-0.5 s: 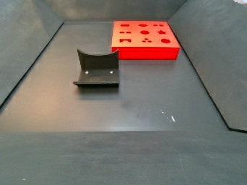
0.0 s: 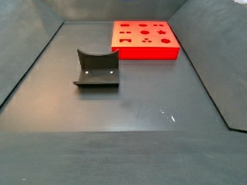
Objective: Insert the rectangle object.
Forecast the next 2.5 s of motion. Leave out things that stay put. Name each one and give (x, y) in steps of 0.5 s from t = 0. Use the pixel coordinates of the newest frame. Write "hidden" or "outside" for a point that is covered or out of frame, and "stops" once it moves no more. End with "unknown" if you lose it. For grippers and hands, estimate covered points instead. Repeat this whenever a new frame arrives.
blue rectangular peg: (128, 0) (125, 2) (127, 5) (127, 7) (127, 9) (127, 12)

